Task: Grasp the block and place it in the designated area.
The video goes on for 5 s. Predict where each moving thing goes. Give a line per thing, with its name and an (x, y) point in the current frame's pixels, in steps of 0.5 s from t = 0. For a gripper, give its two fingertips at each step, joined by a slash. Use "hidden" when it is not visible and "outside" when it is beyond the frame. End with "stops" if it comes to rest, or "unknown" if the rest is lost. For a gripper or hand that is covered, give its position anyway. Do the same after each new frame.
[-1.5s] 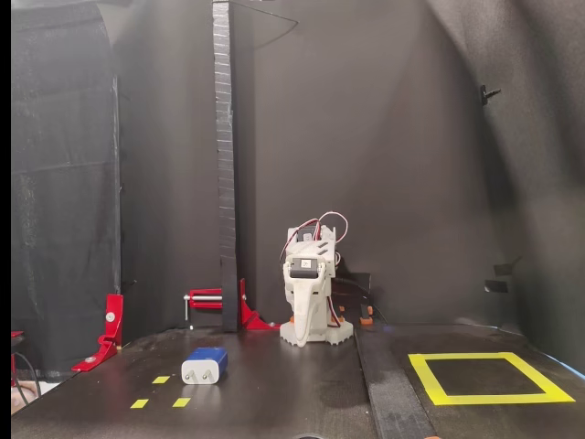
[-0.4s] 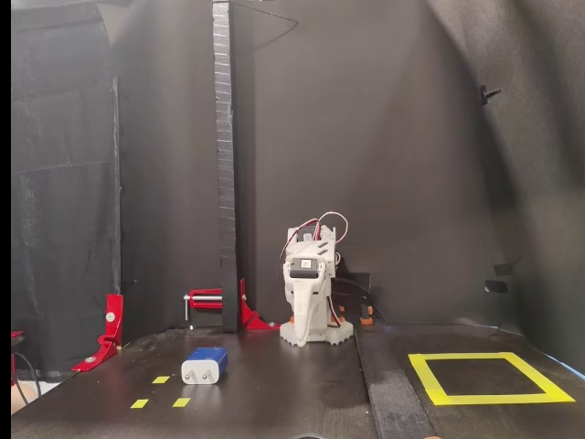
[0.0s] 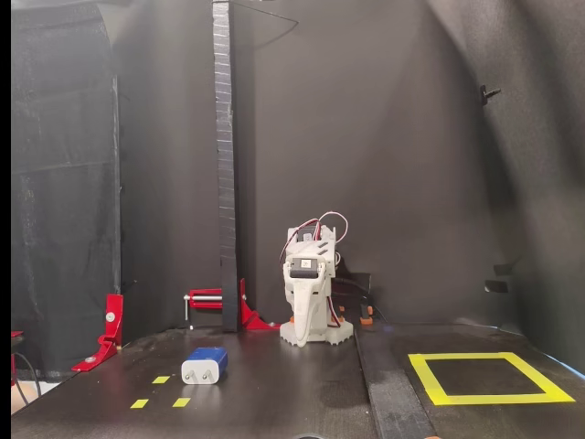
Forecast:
gripper: (302, 346)/(302, 346) (302, 346)/(302, 346) (300, 343)/(300, 343) (298, 280)/(298, 280) (296, 248)/(296, 248) (248, 252)/(248, 252) (186, 254)/(186, 254) (179, 251)/(179, 251) (170, 255)/(170, 255) (183, 285)/(183, 285) (201, 301)/(201, 301)

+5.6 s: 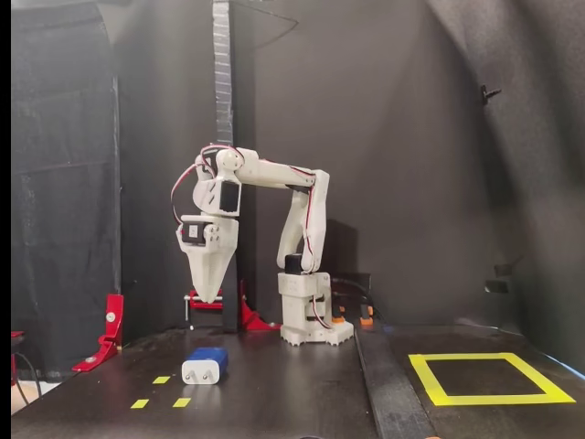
gripper: (206, 302)/(206, 302) (199, 301)/(199, 301) (186, 303)/(186, 303) (198, 304)/(198, 304) (196, 305)/(198, 305) (188, 303)/(239, 308) (183, 307)/(234, 312) (176, 337)/(228, 341) (179, 359)/(230, 361) (178, 373)/(230, 375) (180, 377)/(231, 379)

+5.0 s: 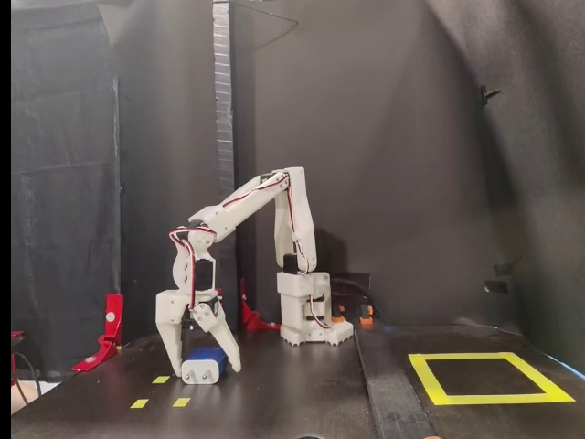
blue and white charger block: (205, 366) (198, 366) (199, 365) (199, 358) (193, 330) (193, 311) (205, 313) (250, 319) (323, 318) (392, 307) (428, 301)
gripper: (180, 377)/(231, 379) (184, 383)/(218, 384) (184, 383)/(218, 384) (183, 375)/(217, 375) (173, 340)/(207, 341) (175, 321)/(209, 321) (185, 325)/(220, 325) (228, 333)/(265, 334) (300, 333)/(340, 334) (369, 326)/(410, 326) (417, 313)/(455, 312)

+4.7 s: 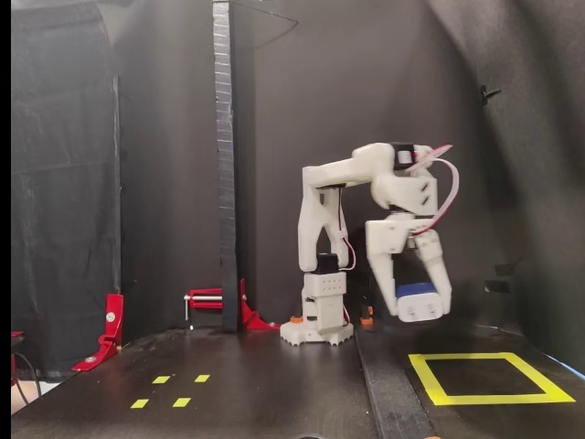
blue and white charger block: (419, 302) (434, 300) (450, 304) (461, 333) (463, 356) (463, 361) stops
gripper: (396, 318)/(436, 318) (424, 309)/(461, 309) (434, 318)/(471, 317) (444, 346)/(481, 347) (442, 371)/(478, 374) (445, 375)/(481, 378) (445, 376)/(491, 379) (444, 371)/(510, 377) (439, 351)/(505, 355) (430, 309)/(495, 308) (427, 293)/(495, 290)

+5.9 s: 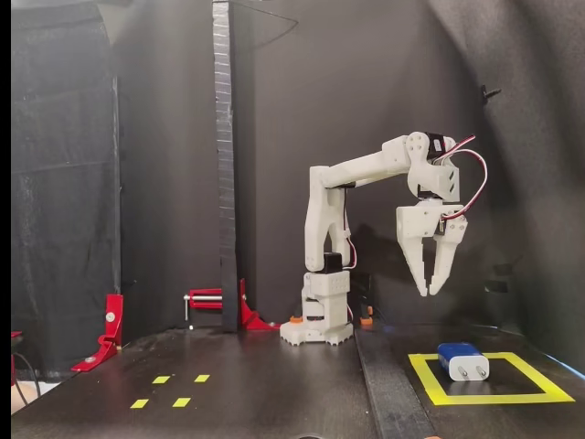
gripper: (427, 297)/(429, 296) (432, 297)/(432, 297) (430, 296)/(430, 296) (429, 297)/(429, 297) (377, 313)/(377, 313) (312, 319)/(312, 319) (297, 315)/(297, 315) (290, 304)/(290, 304) (290, 284)/(290, 284) (289, 284)/(289, 284) (290, 293)/(290, 293)

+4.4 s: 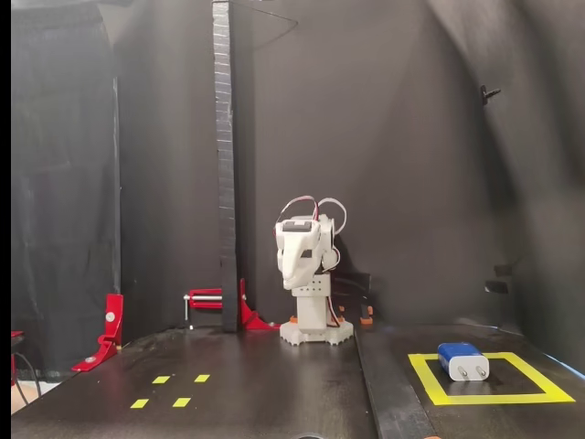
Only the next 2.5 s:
gripper: (290, 283)/(290, 283) (289, 287)/(289, 287) (296, 331)/(296, 331) (304, 346)/(304, 346) stops

